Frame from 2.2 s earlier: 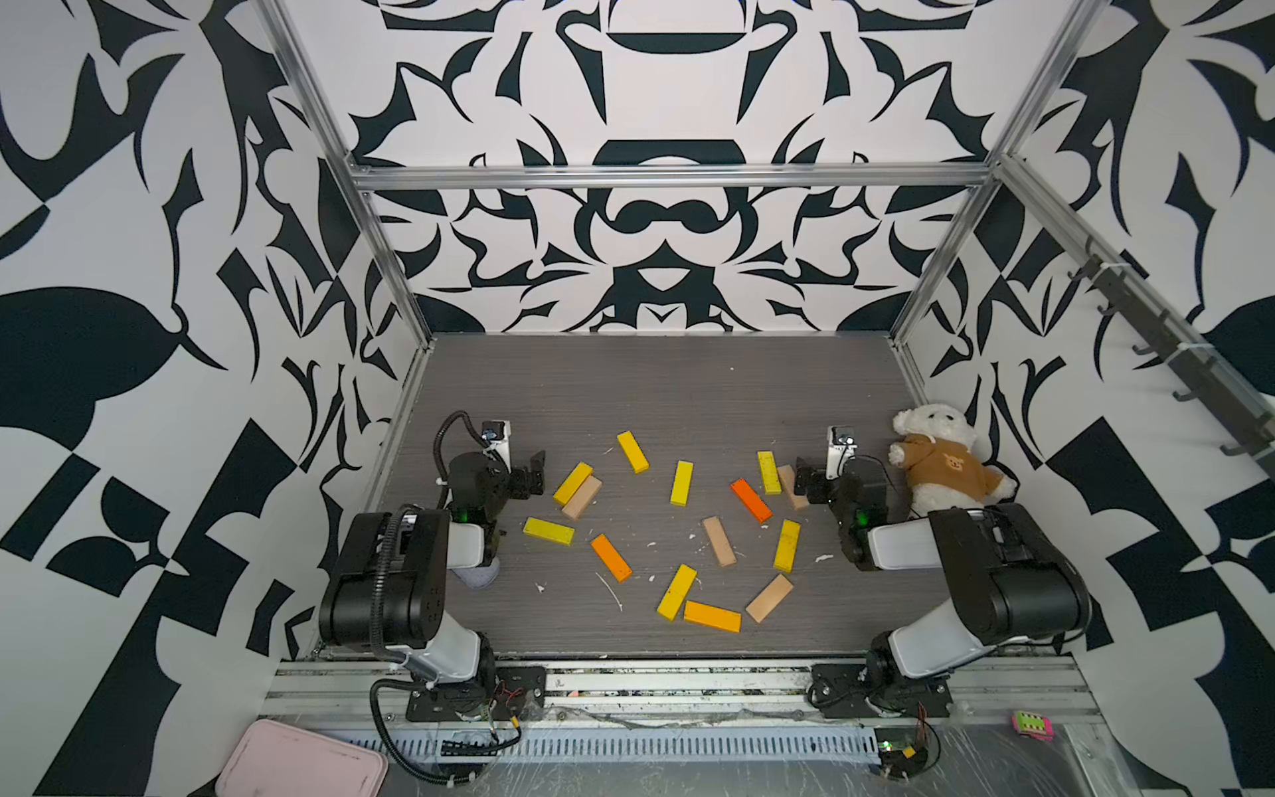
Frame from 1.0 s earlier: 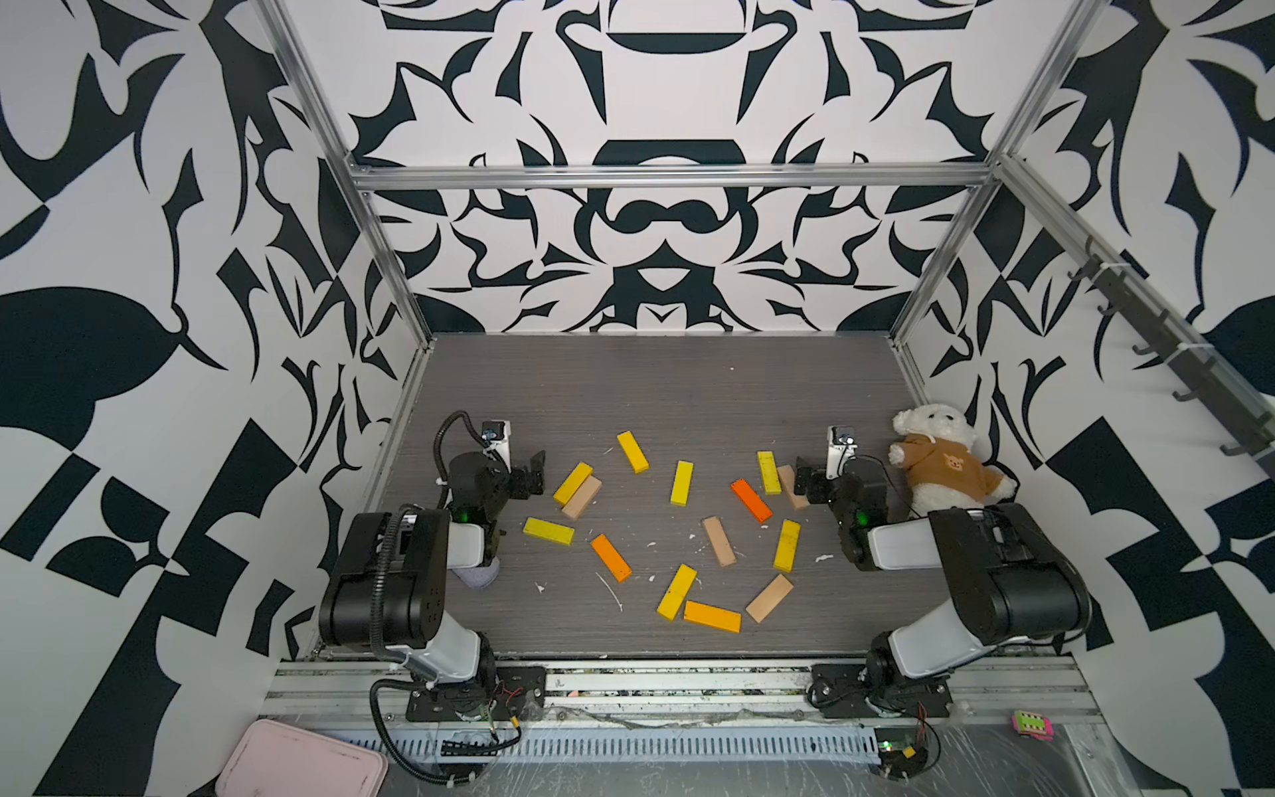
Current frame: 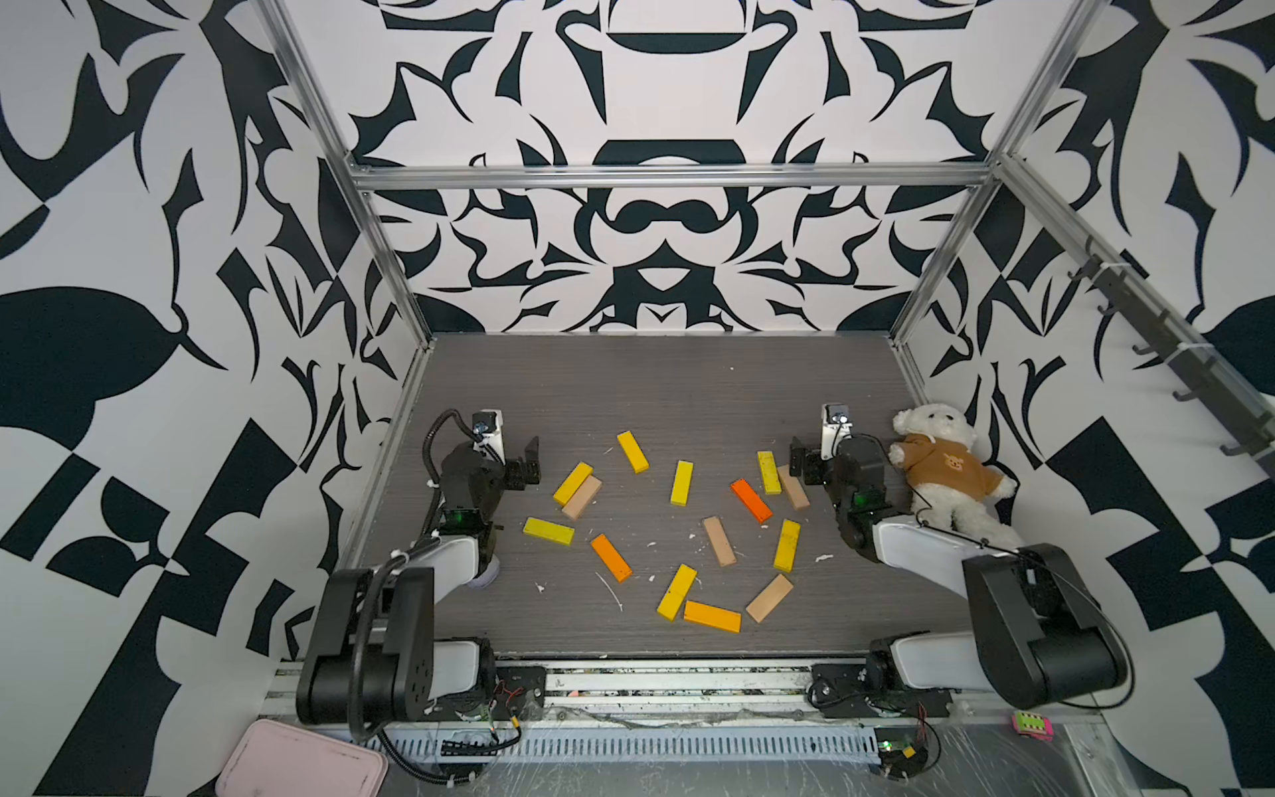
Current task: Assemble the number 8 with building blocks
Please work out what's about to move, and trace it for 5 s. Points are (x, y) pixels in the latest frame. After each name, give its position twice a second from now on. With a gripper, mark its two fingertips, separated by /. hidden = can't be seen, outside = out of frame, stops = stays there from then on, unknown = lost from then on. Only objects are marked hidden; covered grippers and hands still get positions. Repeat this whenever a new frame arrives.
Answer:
left gripper: (538, 440)/(538, 480) (564, 421)/(564, 460) (616, 441)/(617, 474) (653, 440)/(661, 463) (626, 462)/(658, 458) (623, 462)/(643, 458) (610, 460)/(630, 458) (601, 458)/(622, 458) (598, 458)/(624, 458) (602, 443)/(612, 462) (593, 444)/(599, 470)
right gripper: (793, 440)/(791, 474) (765, 428)/(767, 466) (736, 463)/(747, 499) (718, 485)/(732, 519) (724, 491)/(738, 525) (730, 493)/(744, 528) (732, 495)/(746, 529) (733, 497)/(747, 531) (733, 498)/(747, 532) (726, 504)/(741, 539) (720, 510)/(736, 545)

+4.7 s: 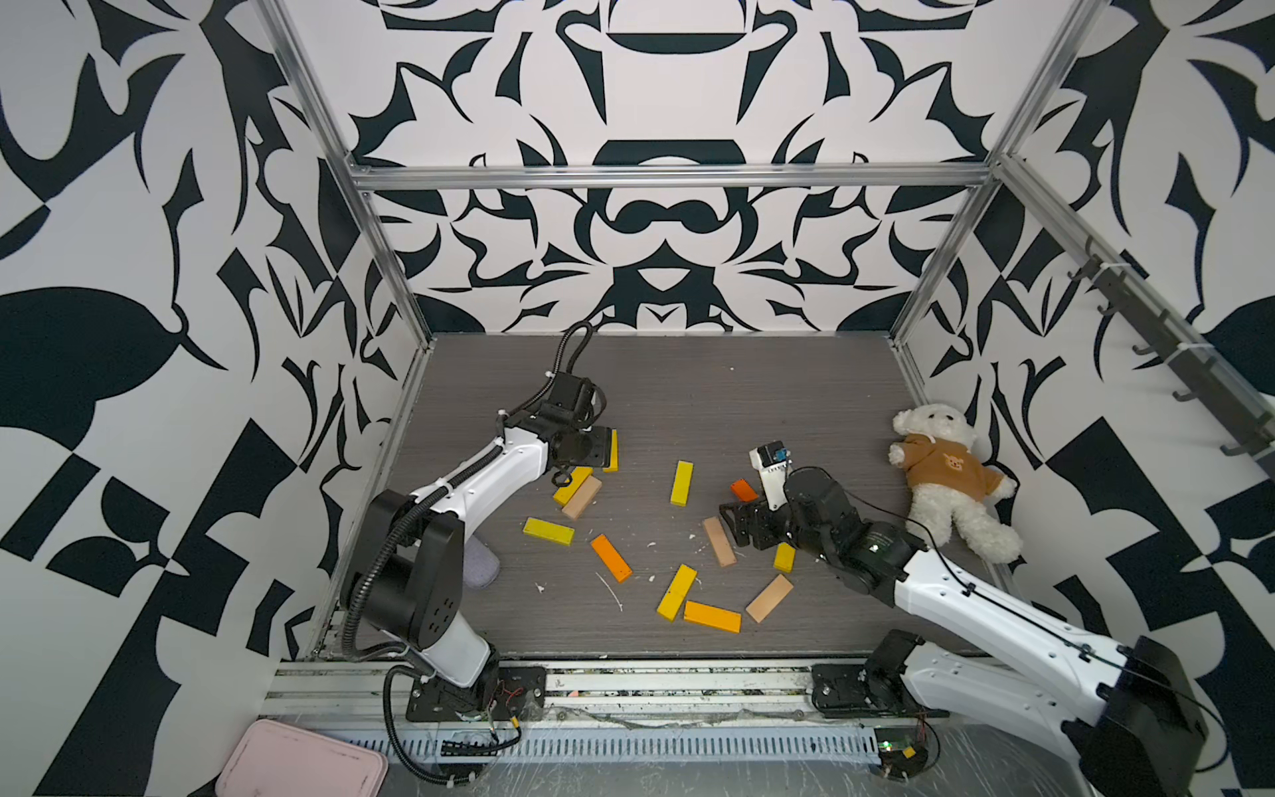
yellow block: (572, 482) (572, 482) (572, 482) (568, 482) (564, 482) (561, 481) (560, 479) (578, 464) (609, 440) (639, 416) (655, 406)
left gripper: (606, 432)/(604, 464) (585, 452)/(596, 474) (564, 472)/(589, 484) (557, 478)/(582, 486) (554, 481)/(576, 485) (551, 481)/(571, 483) (550, 479)/(570, 481) (568, 464)/(587, 467) (598, 440)/(614, 446) (628, 416)/(642, 425) (644, 402)/(659, 409)

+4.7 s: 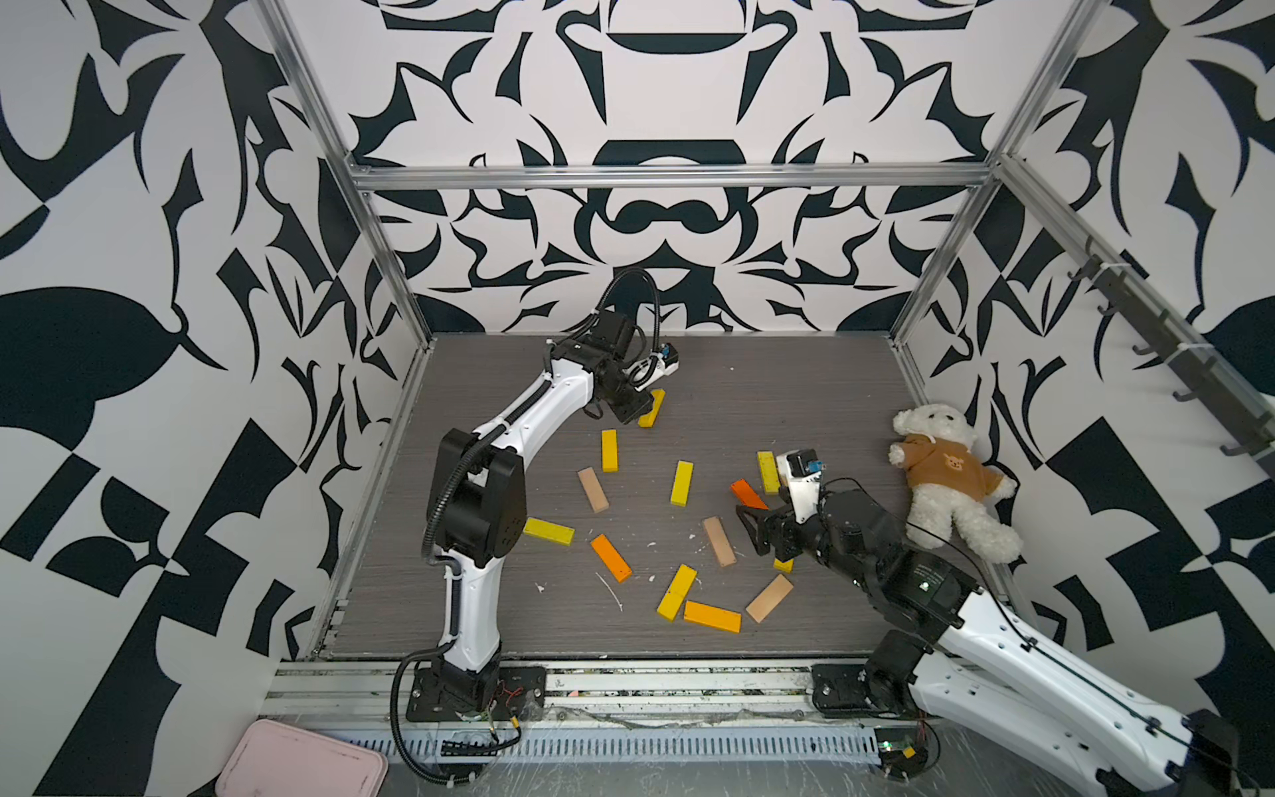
yellow block: (651, 406) (657, 405) (663, 404) (663, 404) (663, 404) (663, 405) (663, 406) (665, 416) (666, 425) stops
left gripper: (640, 406)/(653, 416) (646, 399)/(663, 404) (653, 393)/(673, 393) (653, 398)/(677, 398) (653, 406)/(677, 406) (654, 409)/(676, 409) (655, 412)/(675, 412) (656, 417)/(671, 424) (657, 422)/(667, 435) (660, 426)/(666, 444) (671, 425)/(677, 443)

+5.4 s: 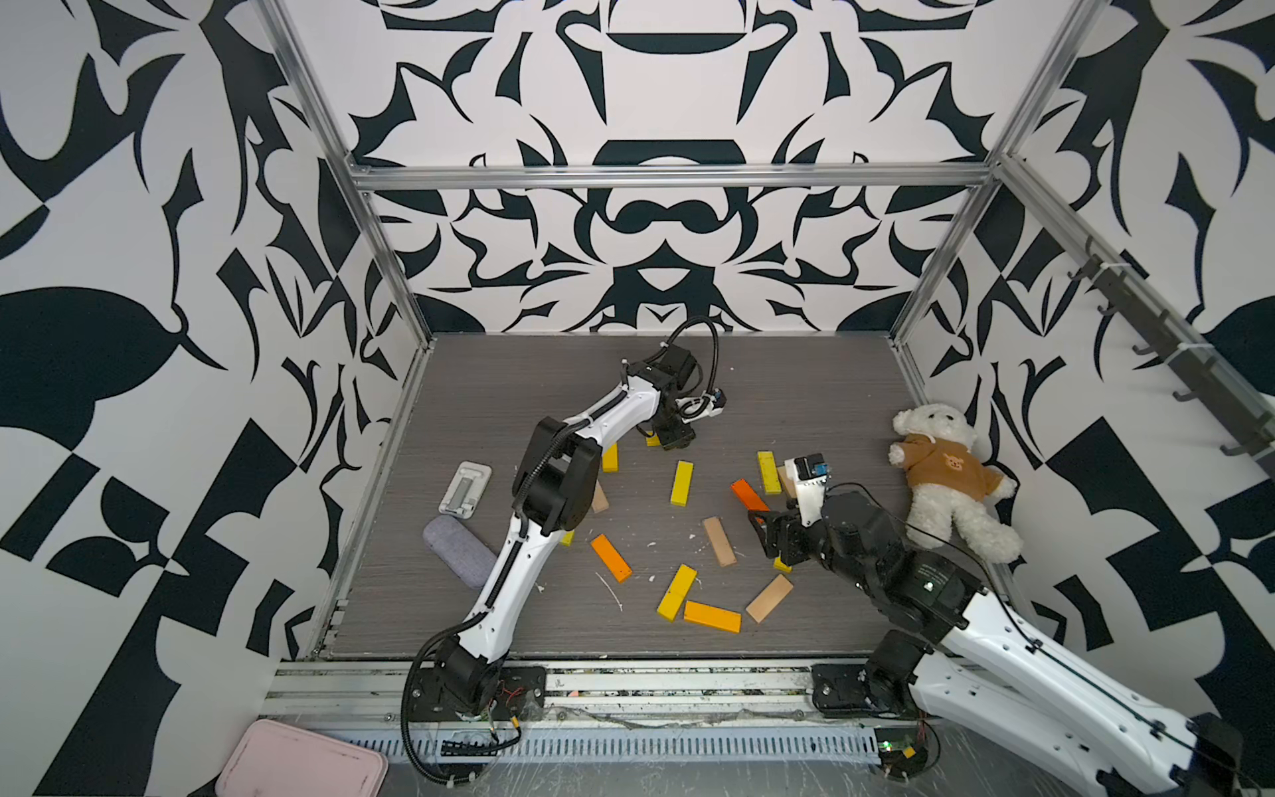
yellow block: (665, 436) (663, 438) (651, 440) (647, 439) (641, 438) stops
left gripper: (669, 426)/(675, 444) (663, 428)/(665, 446) (647, 432)/(649, 450) (643, 431)/(645, 449) (637, 430)/(639, 448) (634, 428)/(636, 449) (643, 423)/(640, 451) (643, 429)/(640, 455) (612, 451)/(631, 461) (594, 464)/(625, 464) (594, 464)/(622, 464)
right gripper: (751, 514)/(767, 554) (751, 514)/(767, 554) (749, 514)/(767, 554) (748, 515)/(766, 555) (747, 516)/(765, 556) (745, 515)/(763, 555) (726, 500)/(742, 537) (697, 469)/(708, 500) (681, 448)/(684, 470) (668, 434)/(667, 451) (661, 433)/(660, 448)

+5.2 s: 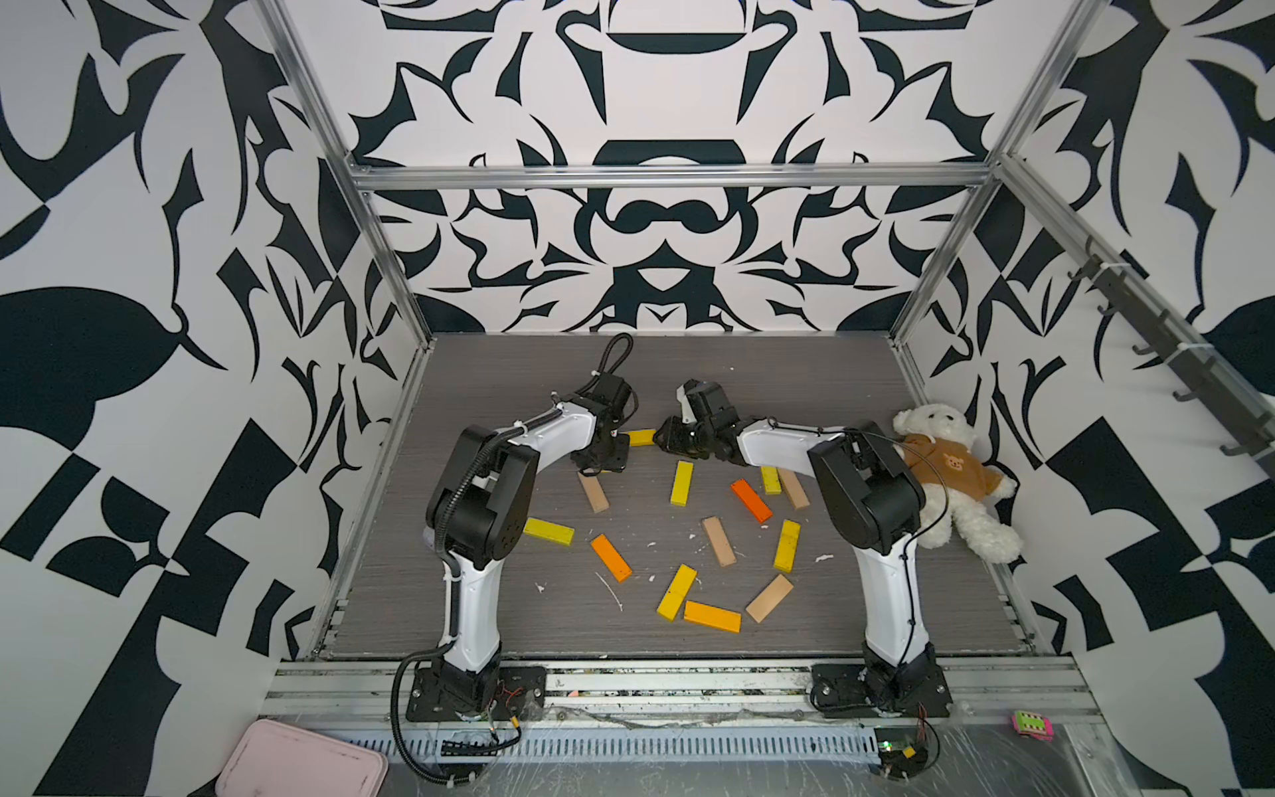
left gripper: (594, 464)/(622, 464) (589, 463)/(616, 463) (585, 463)/(610, 463) (582, 462)/(606, 462) (580, 461)/(604, 461) (580, 460)/(604, 460) (579, 460)/(605, 460) (578, 458)/(608, 458) (585, 445)/(604, 458) (594, 459)/(603, 489) (608, 461)/(614, 492)
right gripper: (657, 432)/(657, 446) (652, 433)/(652, 446) (647, 434)/(646, 446) (645, 434)/(643, 446) (644, 433)/(643, 445) (643, 432)/(643, 444) (642, 431)/(642, 443) (640, 427)/(640, 442) (637, 420)/(640, 439) (635, 458)/(649, 487) (643, 486)/(661, 517)

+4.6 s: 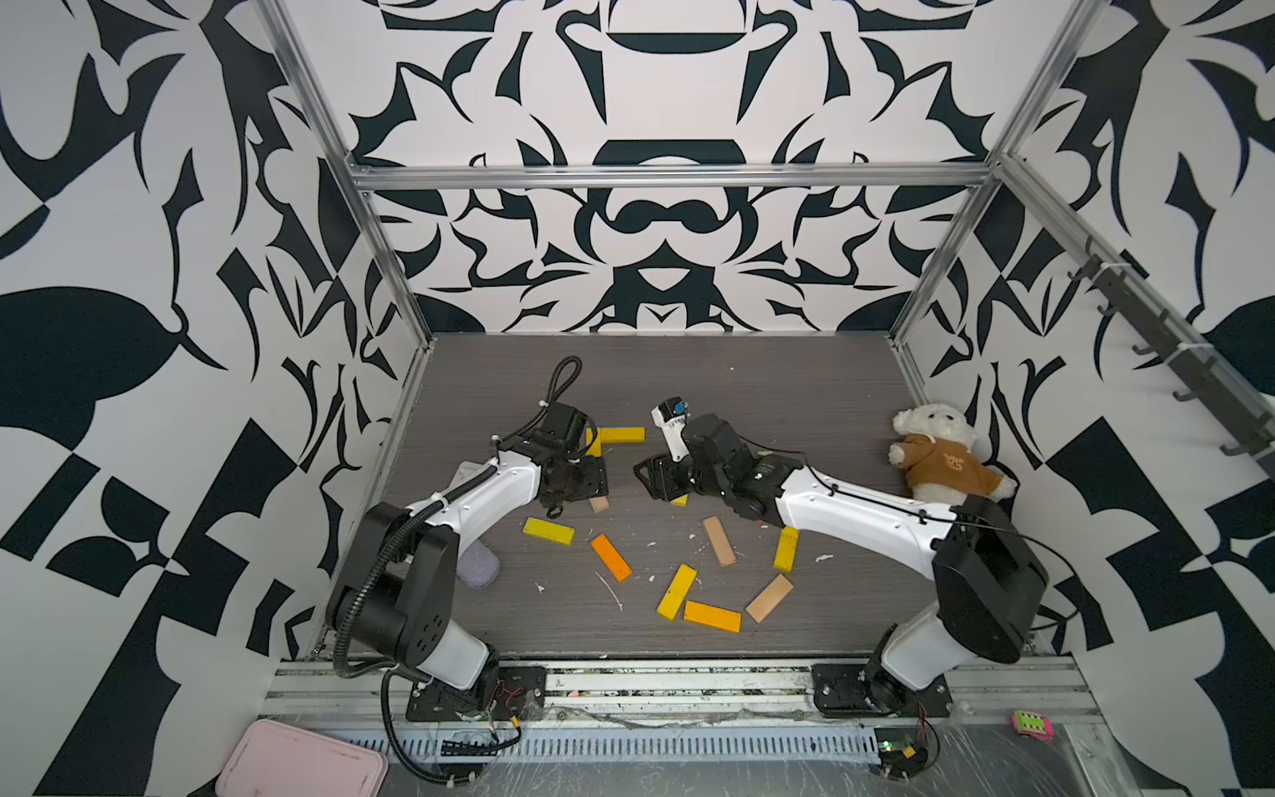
natural wood block: (592, 490) (592, 490) (592, 490) (592, 490) hidden (596, 504) (618, 495) (624, 488) (621, 484) (625, 480) (629, 476)
left gripper: (596, 464)/(604, 494) (611, 460)/(616, 491) (596, 450)/(600, 484) (536, 458)/(550, 492) (526, 466)/(540, 500) (528, 470)/(542, 503) (532, 472)/(545, 505) stops
right gripper: (635, 468)/(651, 498) (645, 491)/(663, 522) (624, 520)/(643, 552) (594, 502)/(610, 532) (584, 502)/(600, 528) (602, 504)/(593, 518) (628, 493)/(614, 505) (635, 486)/(622, 498) (634, 482)/(622, 494) (638, 474)/(630, 490) (637, 467)/(634, 486)

